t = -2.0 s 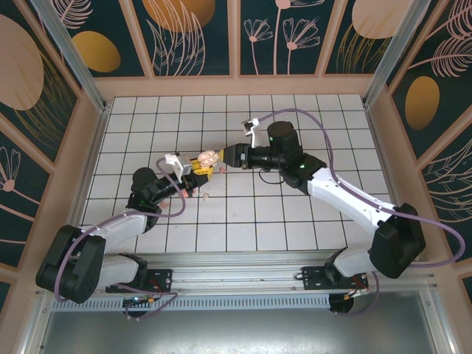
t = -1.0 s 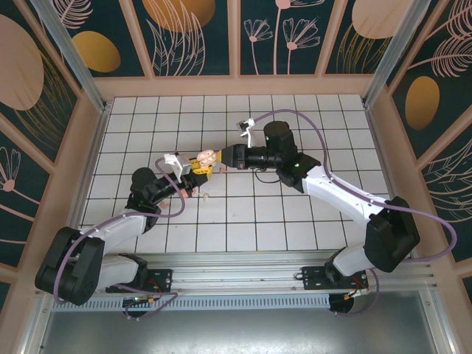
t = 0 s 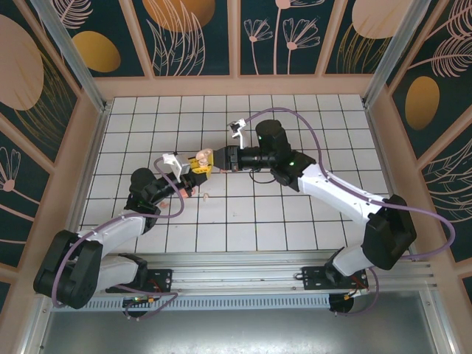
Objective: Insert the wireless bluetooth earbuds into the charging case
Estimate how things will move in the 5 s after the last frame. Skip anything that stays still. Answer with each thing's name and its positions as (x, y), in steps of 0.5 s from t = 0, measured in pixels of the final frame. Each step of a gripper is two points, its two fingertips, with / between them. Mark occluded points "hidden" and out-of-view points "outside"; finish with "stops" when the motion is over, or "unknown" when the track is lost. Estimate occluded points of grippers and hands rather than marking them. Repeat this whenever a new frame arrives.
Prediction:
beige charging case: (204, 158) (188, 153) (174, 153) (161, 153) (158, 153) (158, 153) (167, 154) (177, 155) (199, 158) (205, 154) (206, 154)
robot's left gripper: (208, 162)/(211, 166) (192, 158)/(195, 160) (168, 156)/(172, 156) (162, 157)/(165, 157) (161, 157)/(165, 157) (161, 158)/(165, 157) (163, 159)/(166, 159) (178, 158)/(181, 160) (203, 163)/(205, 165) (209, 160)/(212, 163) (211, 160)/(213, 163)
robot's right gripper: (209, 159)/(213, 159) (220, 161)/(227, 161) (210, 188)/(219, 189) (199, 194)/(207, 195) (202, 196)/(209, 197) (204, 195)/(210, 195) (217, 199)/(222, 199) (231, 191)/(236, 192) (228, 163)/(233, 164) (215, 153)/(220, 152) (206, 149)/(211, 147)

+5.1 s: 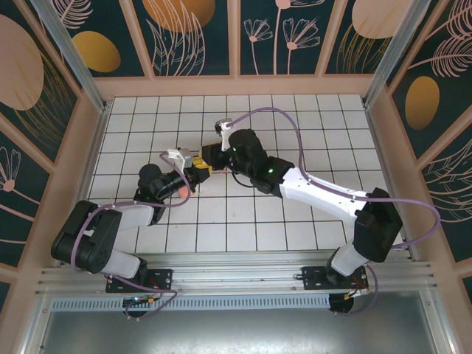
robot's right gripper: (203, 148)/(208, 147) (204, 151)/(208, 149) (205, 153)/(210, 152) (206, 156)/(210, 155) (204, 157)/(209, 155) (204, 160)/(209, 157) (203, 162)/(209, 158) (201, 164)/(209, 158) (200, 163)/(209, 155) (206, 151)/(215, 144) (208, 154)/(212, 152)

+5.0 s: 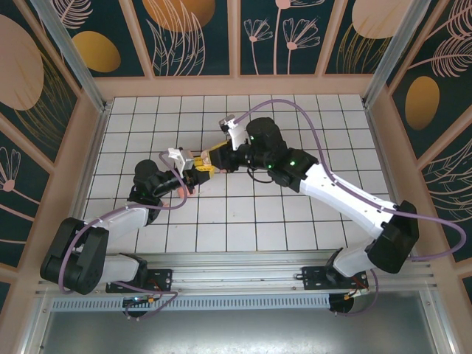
robot's left gripper: (213, 162)/(215, 166) (213, 162)/(215, 166) (213, 162)/(215, 166) (218, 164)/(219, 169) (218, 163)/(220, 168) (218, 164)/(220, 168) (212, 156)/(215, 158) (241, 154)/(244, 154) (277, 165)/(280, 165) (276, 167)/(280, 166) (269, 167)/(273, 165)
robot's right gripper: (209, 154)/(213, 151) (208, 158)/(211, 156) (210, 156)/(216, 152) (222, 148)/(229, 144) (213, 155)/(219, 151) (224, 153)/(227, 148) (251, 142)/(261, 141) (272, 145)/(281, 147) (304, 156)/(314, 160) (309, 161)/(318, 166) (309, 161)/(318, 165)

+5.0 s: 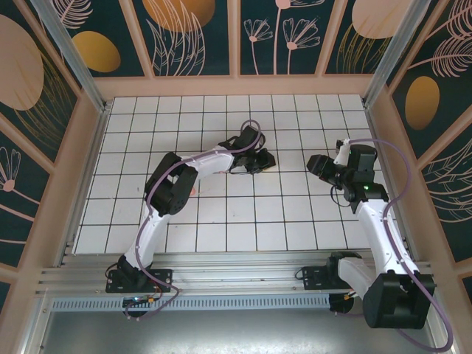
robot's left gripper: (269, 167)/(273, 165) (267, 167)/(271, 165) (256, 166)/(265, 163) (222, 161)/(235, 158) (175, 187)/(191, 180) (175, 192)/(193, 186) (178, 195)/(196, 188) (180, 193)/(193, 188) (183, 164)/(196, 164) (197, 156)/(208, 164) (203, 158)/(210, 170)
robot's right gripper: (309, 161)/(318, 165) (310, 161)/(318, 166) (309, 163)/(318, 167) (304, 158)/(312, 162) (284, 156)/(294, 160) (282, 155)/(292, 158) (281, 156)/(291, 159) (281, 155)/(291, 158) (271, 155)/(280, 158) (257, 145)/(263, 148) (229, 151)/(235, 153)

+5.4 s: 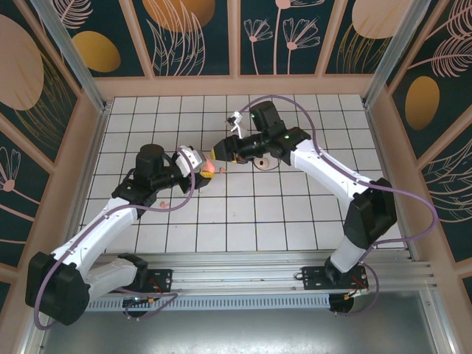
pink charging case: (208, 167) (208, 167) (209, 167) (211, 167) (218, 165) (224, 167) (230, 170) (224, 177) (223, 178) (226, 177) (227, 176)
robot's left gripper: (204, 159)/(211, 172) (204, 158)/(212, 171) (204, 158)/(212, 171) (204, 158)/(212, 172) (204, 156)/(214, 173) (210, 164)/(217, 179) (218, 166)/(221, 182) (222, 172)/(223, 185) (223, 178)/(223, 183) (222, 177)/(223, 181) (224, 175)/(225, 180)
robot's right gripper: (212, 157)/(219, 158) (206, 159)/(214, 159) (204, 162)/(211, 163) (206, 163)/(209, 163) (216, 162)/(219, 162) (232, 162)/(234, 160) (234, 171)/(236, 166) (226, 184)/(226, 178) (225, 184)/(226, 177) (237, 176)/(240, 163) (252, 160)/(258, 147)

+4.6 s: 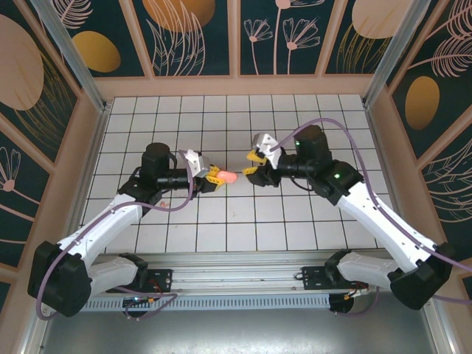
robot's left gripper: (223, 175)/(224, 180) (224, 175)/(225, 180) (225, 175)/(225, 179) (227, 175)/(227, 180) (227, 174)/(228, 181) (227, 176)/(228, 189) (227, 177)/(228, 187) (228, 176)/(228, 185) (228, 178)/(228, 183) stops
robot's right gripper: (243, 171)/(248, 158) (251, 162)/(257, 148) (247, 173)/(249, 159) (237, 183)/(237, 170) (236, 180)/(235, 175) (238, 177)/(237, 172) (238, 179)/(237, 174) (237, 180)/(236, 176) (236, 183)/(235, 172) (237, 177)/(236, 167) (239, 170)/(239, 158)

